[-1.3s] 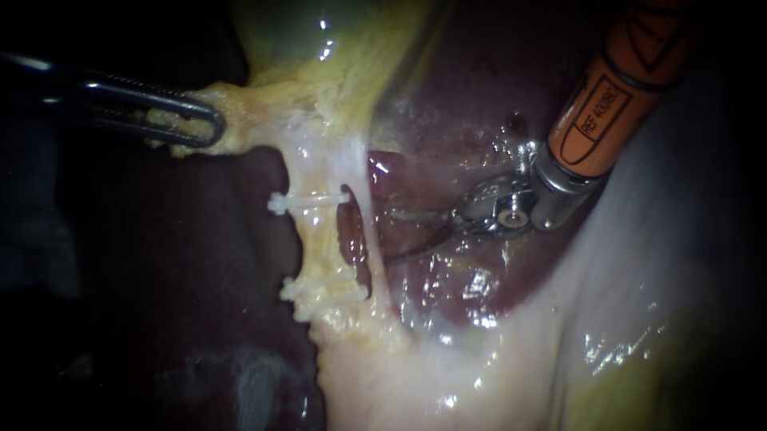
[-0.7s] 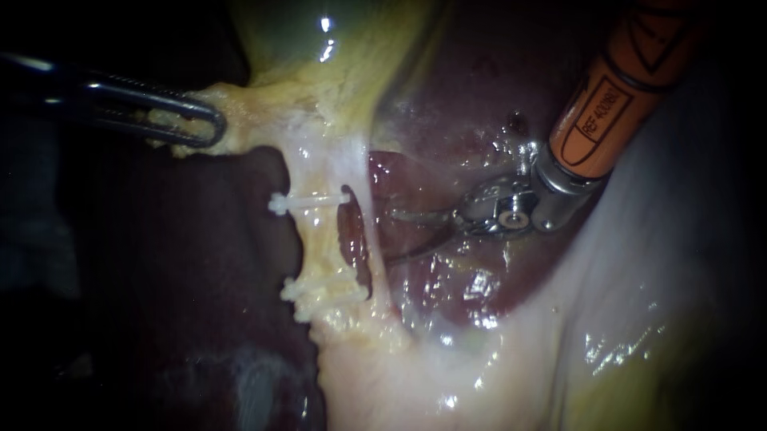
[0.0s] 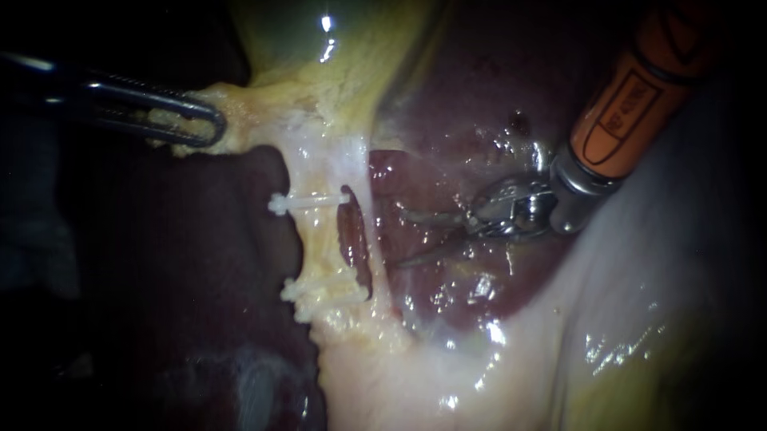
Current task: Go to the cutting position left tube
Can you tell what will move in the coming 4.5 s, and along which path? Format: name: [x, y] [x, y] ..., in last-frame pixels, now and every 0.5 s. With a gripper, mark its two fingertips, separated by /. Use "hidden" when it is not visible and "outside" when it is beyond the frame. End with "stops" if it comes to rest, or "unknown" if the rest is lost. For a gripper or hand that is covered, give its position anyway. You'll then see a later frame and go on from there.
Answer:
pale yellow tube with white clips: [319, 237] [321, 238] [323, 241] [324, 242] [324, 242] [322, 242] [319, 242] [313, 242] [303, 245] [295, 245]
right gripper: [400, 214]/[394, 266] [394, 225]/[395, 281] [377, 231]/[378, 288] [362, 230]/[360, 286] [347, 221]/[345, 274] [325, 224]/[318, 271] [300, 230]/[289, 271] [264, 226]/[252, 271] [238, 242]/[241, 290] [220, 245]/[224, 294]

